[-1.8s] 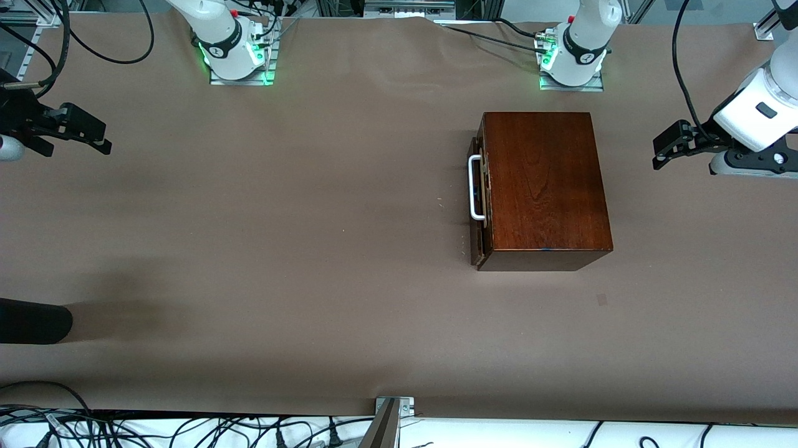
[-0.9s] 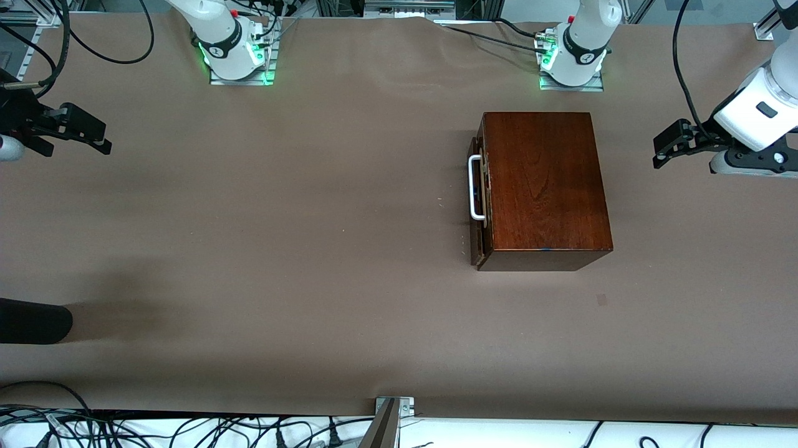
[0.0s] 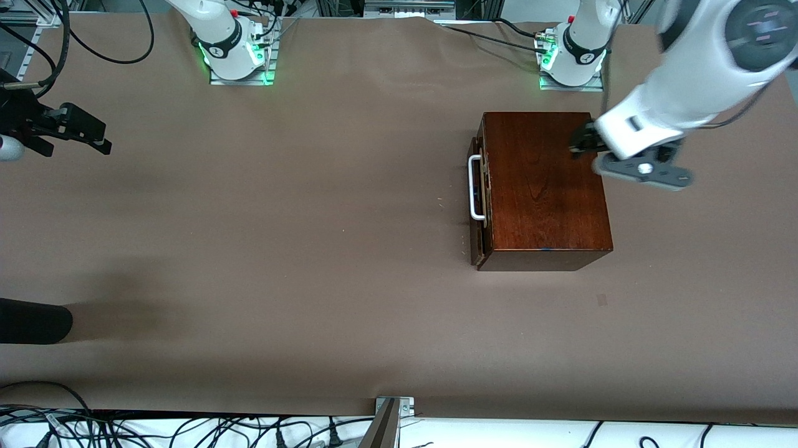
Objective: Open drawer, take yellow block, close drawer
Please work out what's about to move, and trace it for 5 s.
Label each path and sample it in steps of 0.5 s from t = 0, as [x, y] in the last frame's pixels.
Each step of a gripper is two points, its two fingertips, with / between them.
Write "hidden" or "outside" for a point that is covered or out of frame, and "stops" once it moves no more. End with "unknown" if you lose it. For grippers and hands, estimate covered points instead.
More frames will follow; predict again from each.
wooden drawer with white handle: [534, 192] [534, 192] [534, 192] [534, 192] [534, 192] [534, 192] [534, 192] [534, 192] [531, 192] [520, 192] [509, 192]
robot's left gripper: [585, 149]/[633, 160] [492, 165]/[537, 170] [464, 172]/[505, 177] [456, 172]/[495, 175] [451, 167]/[490, 168] [448, 166]/[486, 166] [445, 170]/[481, 170] [441, 175]/[476, 174] [439, 177]/[473, 176] [429, 180]/[463, 178] [404, 179]/[438, 177]

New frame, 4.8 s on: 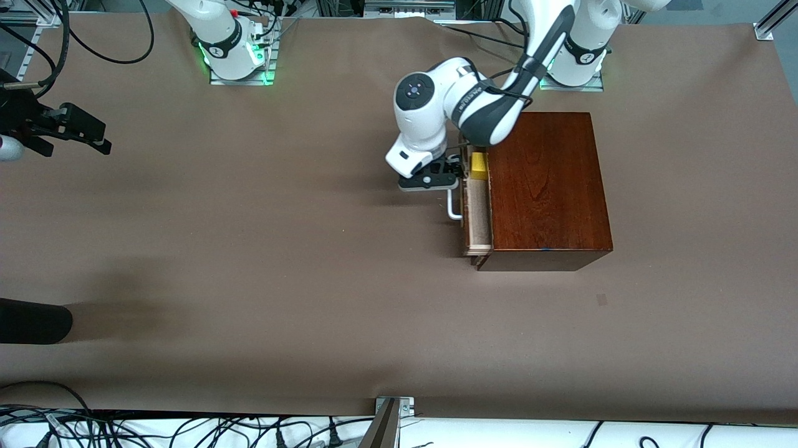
wooden drawer with white handle: [514, 192] [503, 192] [491, 192] stops
yellow block: [479, 165] [468, 166] [457, 167] stops
robot's left gripper: [415, 180]/[449, 178] [396, 183]/[431, 181] [389, 183]/[423, 181] [385, 178]/[420, 176] [417, 161]/[458, 160] [533, 158]/[583, 160] [631, 174]/[682, 180] [668, 182]/[722, 185] [671, 168]/[724, 169] stops
robot's right gripper: [53, 151]/[107, 150] [53, 151]/[107, 150] [53, 151]/[107, 150] [53, 151]/[107, 150] [54, 155]/[108, 153] [70, 160]/[122, 156] [152, 173]/[197, 162] [236, 164]/[279, 140] [298, 148]/[335, 119] [380, 153]/[406, 122] [438, 160]/[453, 129]

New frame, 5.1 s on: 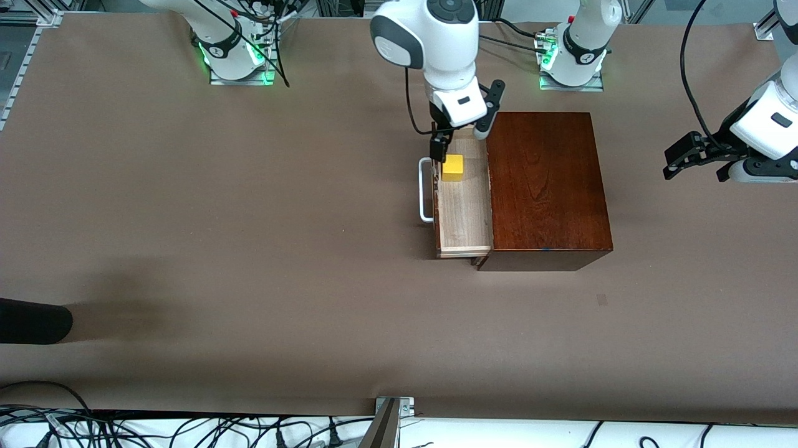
yellow block: [453, 167] [453, 167] [453, 167] [453, 167] [456, 169] [442, 156] [347, 208] [212, 248] [193, 237] [214, 231] [220, 228]
robot's left gripper: [673, 169]/[725, 169] [670, 166]/[722, 167] [671, 165]/[723, 166] [671, 165]/[723, 166] [671, 165]/[723, 166] [669, 165]/[722, 166] [639, 140]/[686, 159] [543, 115]/[566, 153] [481, 134]/[487, 175] [420, 154]/[414, 190] [414, 160]/[405, 193]
robot's right gripper: [442, 161]/[455, 130] [448, 183]/[451, 153] [449, 183]/[451, 154] [449, 185]/[451, 157] [454, 181]/[455, 163] [442, 169]/[447, 148] [334, 218]/[351, 196] [179, 258]/[204, 242] [181, 240]/[203, 231] [204, 235]/[224, 229] [211, 230]/[230, 226]

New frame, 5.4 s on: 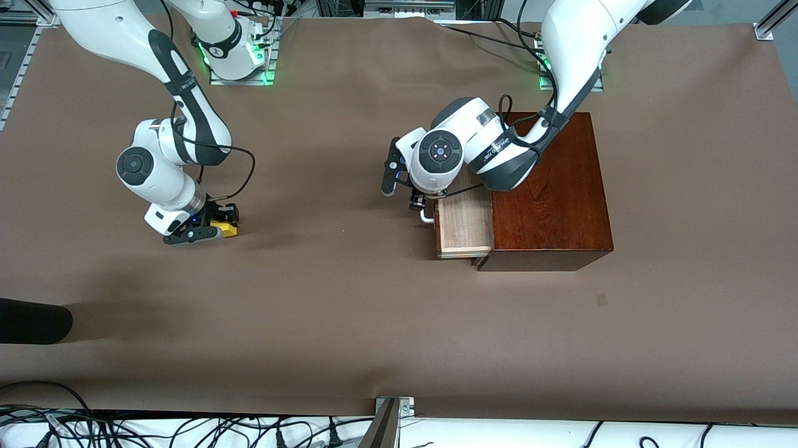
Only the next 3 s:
wooden drawer with white handle: [486, 192] [507, 192] [534, 192] stops
robot's left gripper: [427, 169]/[420, 202] [448, 166]/[444, 200] [476, 175]/[475, 211] [474, 158]/[479, 197] [538, 155]/[560, 196] [644, 204]/[687, 239] [662, 159]/[714, 165]
robot's right gripper: [214, 227]/[232, 224] [208, 231]/[235, 227] [174, 231]/[211, 226] [124, 193]/[170, 185] [95, 176]/[144, 169] stops

